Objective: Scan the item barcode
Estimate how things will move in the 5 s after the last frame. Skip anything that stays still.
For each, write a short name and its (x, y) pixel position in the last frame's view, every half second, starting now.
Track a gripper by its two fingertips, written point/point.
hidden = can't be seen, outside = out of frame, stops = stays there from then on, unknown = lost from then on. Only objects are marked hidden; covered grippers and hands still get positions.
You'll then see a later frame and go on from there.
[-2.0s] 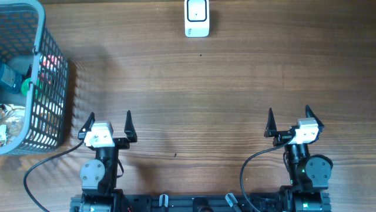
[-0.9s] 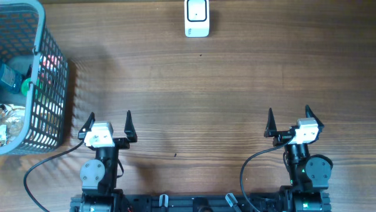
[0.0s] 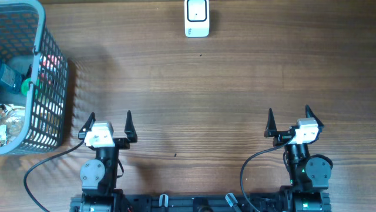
left gripper: (93, 112)/(129, 110) (109, 111)/(141, 114) (110, 98)/(142, 99) (101, 65)/(123, 71) (80, 50)/(90, 66) (49, 52)/(53, 75) (19, 53)/(15, 84) (26, 70)/(23, 92) (28, 77)/(26, 96) (29, 78)/(27, 95) (29, 79)/(27, 95)

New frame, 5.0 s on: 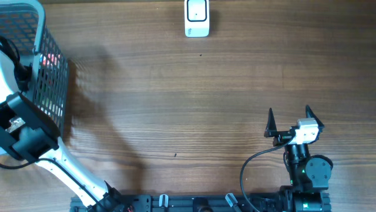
green-lidded jar: hidden (16, 79) (33, 58) (122, 46) (176, 69) (186, 81) (182, 81) stops
left gripper: (29, 79)/(27, 95) (20, 72)/(16, 89) (32, 47)/(30, 67) (120, 36)/(122, 54) (166, 68)/(186, 67) (177, 81)/(194, 81) (170, 90)/(191, 95) (156, 54)/(155, 77) outside outside outside

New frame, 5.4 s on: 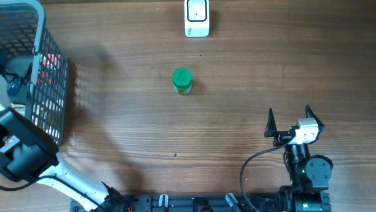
blue mouthwash bottle: (8, 78) (12, 80) (17, 82) (20, 83) (20, 84) (20, 84) (20, 84) (20, 84) (20, 84) (17, 78) (6, 72)
left gripper: (2, 63)/(5, 85) (2, 64)/(7, 86) (3, 65)/(8, 86) (8, 67)/(10, 87) (20, 72)/(11, 86) (28, 79)/(11, 84) (29, 80)/(11, 84) (29, 81)/(11, 85) (29, 81)/(11, 85) (27, 76)/(9, 80) (15, 65)/(3, 72)

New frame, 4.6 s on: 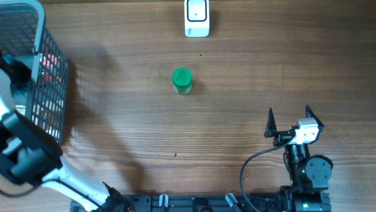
blue mouthwash bottle: (16, 77) (4, 71) (37, 49) (95, 33) (120, 57) (143, 98) (161, 131) (163, 131) stops
left gripper: (26, 74)/(8, 78) (13, 63)/(1, 70) (47, 44)/(30, 50) (104, 30)/(86, 35) (127, 47)/(108, 53) (146, 68)/(122, 80) (151, 83)/(124, 100) (104, 73)/(78, 93) (56, 63)/(33, 86) (28, 57)/(9, 81) (31, 58)/(17, 79)

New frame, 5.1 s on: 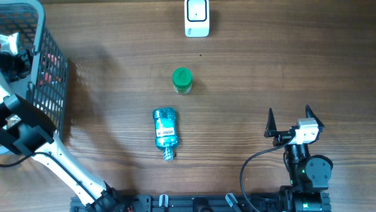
black and red packet: (45, 78) (45, 78) (45, 78) (45, 81) (45, 82) (45, 85) (44, 86) (41, 88) (33, 94) stops
left gripper: (32, 58)/(19, 79) (32, 57)/(18, 77) (32, 56)/(18, 76) (36, 70)/(27, 84) (35, 69)/(30, 77) (32, 55)/(28, 64) (32, 66)/(25, 78) (33, 80)/(26, 90) (28, 85)/(21, 95) (29, 71)/(15, 94) (27, 67)/(17, 98)

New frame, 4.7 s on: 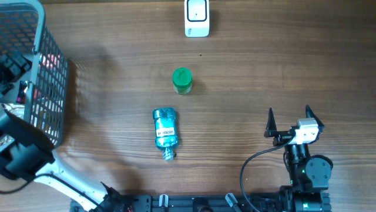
black and red packet: (31, 93) (31, 93) hidden hidden (33, 100) (23, 86) (8, 55) (101, 48) (153, 64) (189, 84) (224, 104)
left gripper: (29, 62)/(9, 89) (26, 69)/(22, 104) (29, 79)/(25, 102) (28, 86)/(26, 100) (27, 92)/(25, 98) (19, 82)/(18, 88) (4, 54)/(3, 60) (97, 49)/(95, 55) outside outside outside

